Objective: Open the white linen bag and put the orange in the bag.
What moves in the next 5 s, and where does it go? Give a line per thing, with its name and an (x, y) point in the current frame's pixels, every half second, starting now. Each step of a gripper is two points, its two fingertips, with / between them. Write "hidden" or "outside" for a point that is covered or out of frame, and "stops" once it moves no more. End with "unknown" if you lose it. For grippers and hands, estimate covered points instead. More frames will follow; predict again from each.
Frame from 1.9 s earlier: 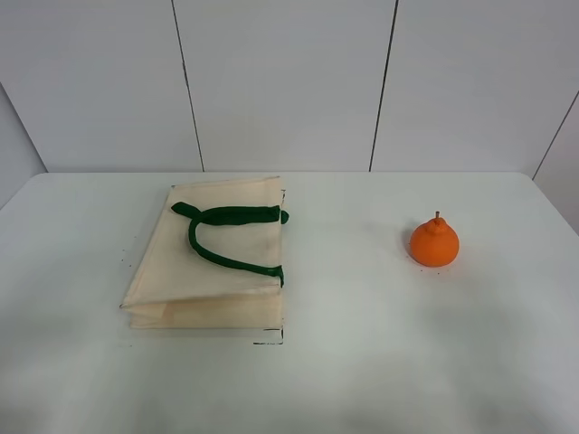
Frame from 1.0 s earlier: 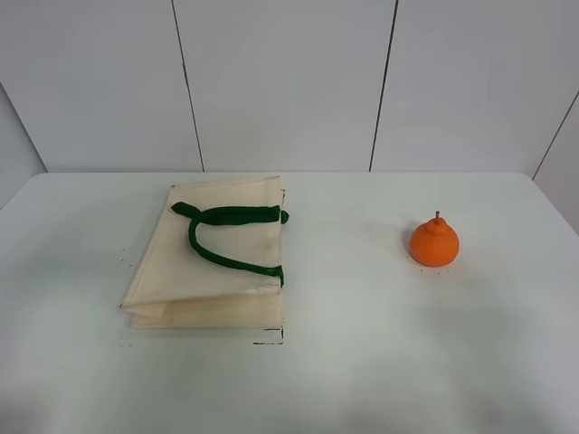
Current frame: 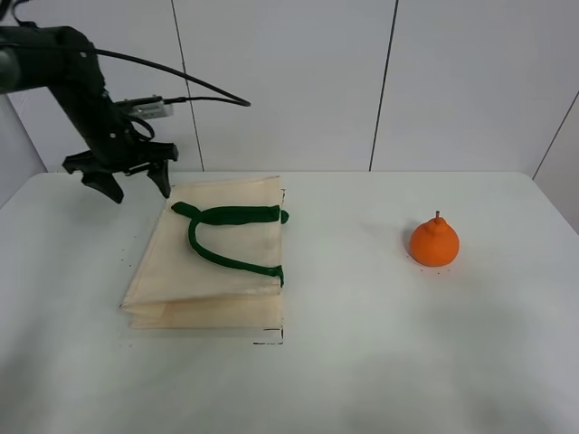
white linen bag with green handles: (214, 256) (214, 256) (214, 256) (211, 255) (210, 251) (211, 242) stops
orange: (434, 242) (434, 242) (434, 242) (434, 242) (434, 242) (434, 242) (434, 242) (434, 242) (433, 243) (430, 226) (341, 172)
left gripper: (119, 203)/(167, 198) (156, 233)/(200, 229) (177, 251)/(211, 247) (187, 232)/(196, 231) (182, 140)/(188, 140) (182, 92)/(188, 92) (173, 86)/(180, 86) (169, 83)/(175, 83) stops
right gripper: outside outside outside outside outside outside (449, 198)/(515, 197) (431, 215)/(491, 215) (415, 238)/(461, 236) (423, 224)/(448, 216) (335, 169)/(360, 163)

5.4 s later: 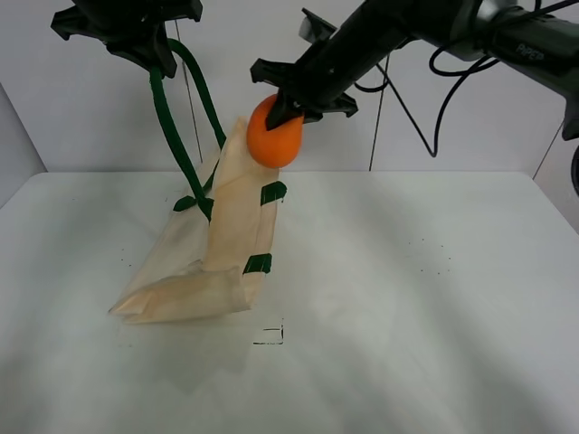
orange: (274, 132) (255, 190) (224, 222) (225, 226) (205, 248) stops
right gripper: (269, 129)/(295, 124) (249, 187)/(272, 180) (216, 219)/(242, 213) (208, 213)/(249, 218) (262, 198)/(314, 187) (345, 181)/(397, 175) (408, 168)/(460, 167) (447, 203)/(513, 202) outside outside outside

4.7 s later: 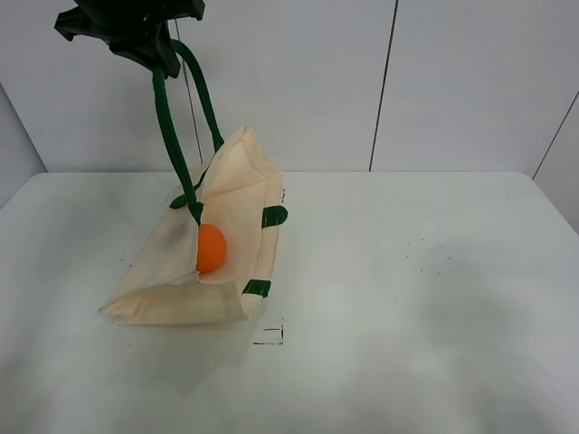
white linen bag with green handles: (207, 243) (208, 244) (208, 248) (207, 259) stops
left gripper: (169, 77)/(175, 77) (170, 79)/(177, 79) (179, 103)/(191, 103) (200, 169)/(232, 169) (186, 193)/(230, 195) (121, 193)/(169, 192) (80, 207)/(131, 202) (46, 263)/(93, 258) (0, 354)/(29, 348) outside outside

